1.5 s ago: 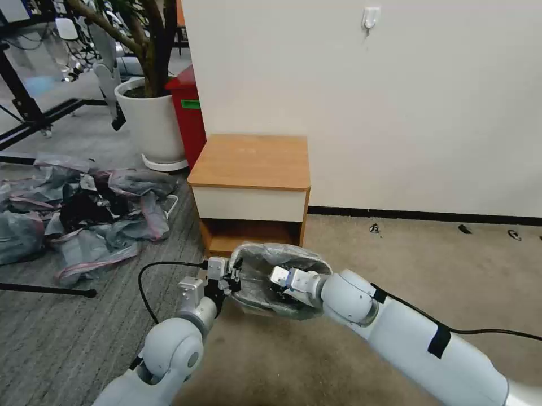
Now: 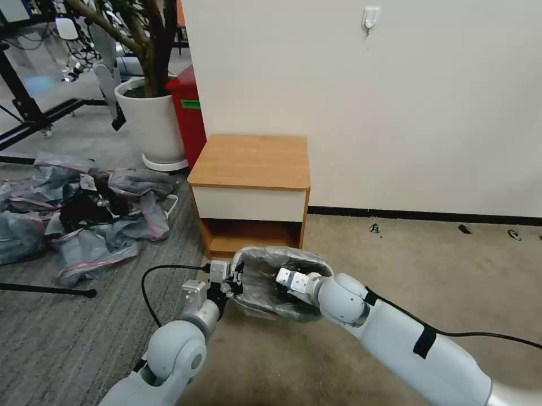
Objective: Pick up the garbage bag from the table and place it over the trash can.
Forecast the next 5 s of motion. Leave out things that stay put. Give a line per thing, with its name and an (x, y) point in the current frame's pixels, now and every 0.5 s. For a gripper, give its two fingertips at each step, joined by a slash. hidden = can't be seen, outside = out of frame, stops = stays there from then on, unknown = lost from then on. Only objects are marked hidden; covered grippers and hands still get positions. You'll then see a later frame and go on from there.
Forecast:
white trash can: (280, 287) (279, 284) (277, 281) (279, 287) (281, 298) (284, 309) (289, 314) (295, 315) stops
gray garbage bag: (280, 283) (279, 281) (277, 277) (279, 282) (281, 293) (284, 304) (289, 308) (296, 309) stops
robot's left gripper: (242, 264)/(243, 264) (241, 264)/(242, 264) (238, 265)/(239, 265) (236, 280)/(237, 280) (242, 296)/(243, 296) (246, 305)/(247, 305) (244, 305)/(246, 304) (245, 298)/(264, 294) (215, 267)/(246, 263) (137, 249)/(178, 246) (126, 270)/(167, 263)
robot's right gripper: (283, 279)/(283, 280) (280, 278)/(280, 278) (285, 269)/(285, 269) (340, 209)/(339, 209) (364, 214)/(357, 216) (385, 219)/(355, 224) (391, 222)/(351, 229) (395, 223)/(354, 230) (396, 217)/(353, 224) (403, 227)/(358, 233) (403, 245)/(362, 249)

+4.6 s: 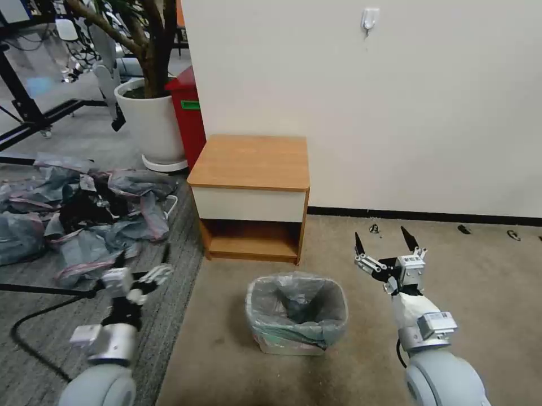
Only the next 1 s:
robot's left gripper: (117, 252)/(159, 247) (132, 270)/(172, 264) (144, 271)/(183, 265)
robot's right gripper: (401, 232)/(356, 236) (408, 247)/(367, 250) (412, 248)/(371, 249)

